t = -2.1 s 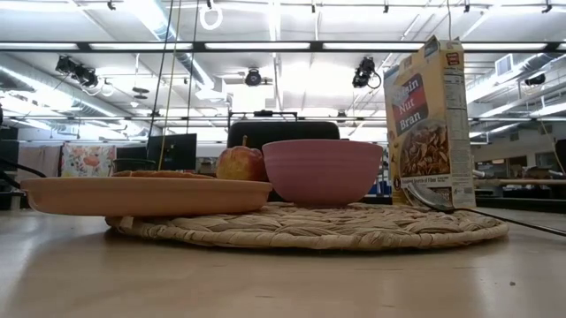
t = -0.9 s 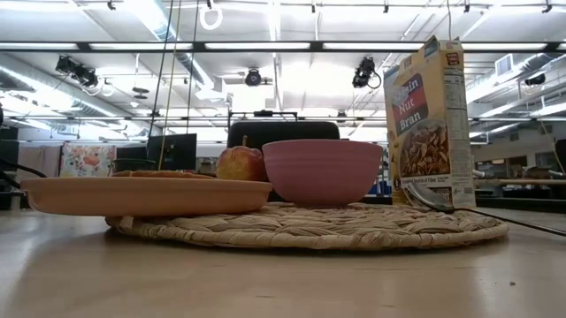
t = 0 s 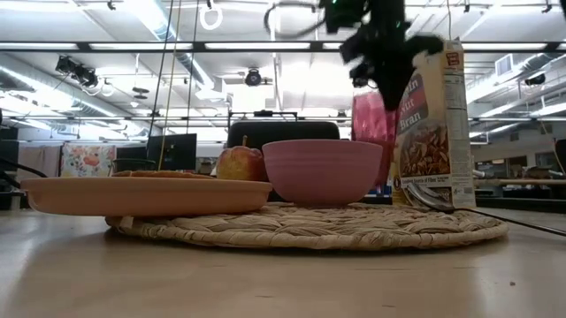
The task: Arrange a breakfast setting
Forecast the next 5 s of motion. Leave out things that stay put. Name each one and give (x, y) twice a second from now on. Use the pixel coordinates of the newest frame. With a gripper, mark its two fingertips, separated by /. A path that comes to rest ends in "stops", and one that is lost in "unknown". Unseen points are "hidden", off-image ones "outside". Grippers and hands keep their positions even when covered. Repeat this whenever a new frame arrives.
pink translucent cup: (373, 140) (368, 161) stops
metal spoon: (471, 210) (471, 210) (471, 210) (471, 210) (471, 210) (471, 210) (471, 210) (472, 211) (465, 210) (444, 205) (431, 203)
robot's right gripper: (392, 110)/(391, 110) (385, 133)/(385, 133) (386, 133)/(382, 133) (375, 132)/(372, 132) (383, 126)/(377, 127) (404, 37)/(396, 46) (534, 165)/(503, 169) outside/(554, 241) (485, 194)/(467, 192) (427, 205)/(419, 205) (409, 200)/(404, 199)

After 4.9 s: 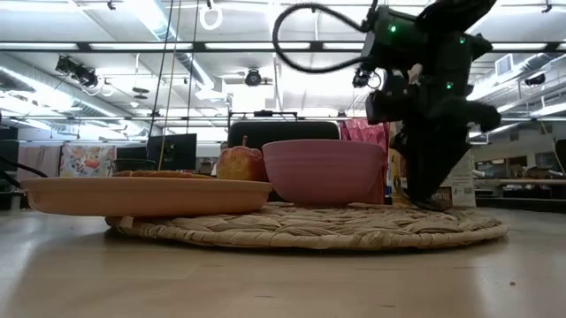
metal spoon: (426, 202) (449, 207) (460, 209) (471, 208) (482, 210) (479, 211) (458, 208) (427, 187) (414, 197) (414, 204) (414, 204)
round woven placemat: (307, 224) (307, 224) (303, 225) (298, 225) stops
orange plate: (147, 196) (147, 196) (143, 196) (137, 196) (137, 196) (137, 196) (133, 196) (132, 196) stops
brown toast slice: (163, 179) (163, 179) (159, 179) (155, 179) (155, 179) (155, 179) (152, 179) stops
robot's right gripper: (419, 200)/(412, 201) (405, 191)/(403, 192) (530, 221)/(509, 220) (482, 194)/(464, 196) (535, 195)/(525, 195) (517, 205)/(527, 215) (488, 212)/(493, 216) (430, 164)/(431, 164) (403, 181)/(403, 181) (393, 159)/(398, 170) (423, 117)/(419, 131)

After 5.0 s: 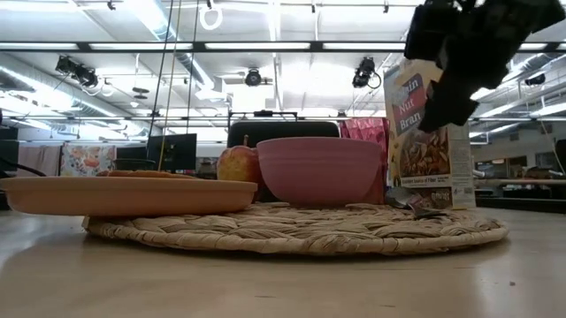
metal spoon: (414, 204) (414, 204) (423, 205) (433, 206) (442, 208) (454, 207) stops
round woven placemat: (296, 228) (296, 228) (311, 228) (326, 229) (341, 230) stops
pink bowl: (319, 171) (319, 171) (327, 171) (335, 171) (342, 171) stops
orange plate: (127, 196) (127, 196) (141, 197) (156, 197) (170, 198) stops
brown toast slice: (148, 179) (148, 179) (161, 179) (174, 179) (187, 178) stops
robot's left gripper: outside outside outside outside outside outside outside outside outside outside (167, 11)/(165, 8)
robot's right gripper: (423, 117)/(419, 131) (413, 165)/(403, 175) (426, 219)/(418, 221) (415, 185)/(406, 190) (469, 219)/(451, 219) (507, 193)/(484, 195) (395, 15)/(389, 31) outside outside outside outside

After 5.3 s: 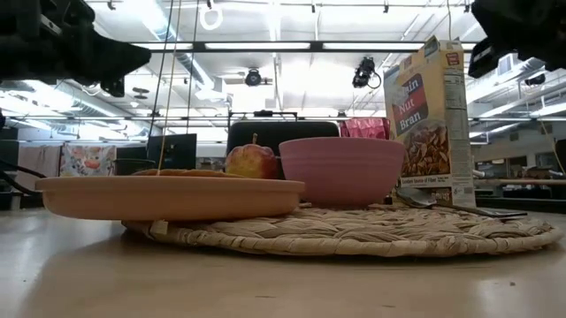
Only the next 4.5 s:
robot's right gripper: (472, 3)/(470, 4) (443, 51)/(442, 52) (428, 91)/(428, 92) (425, 113)/(425, 113) stops

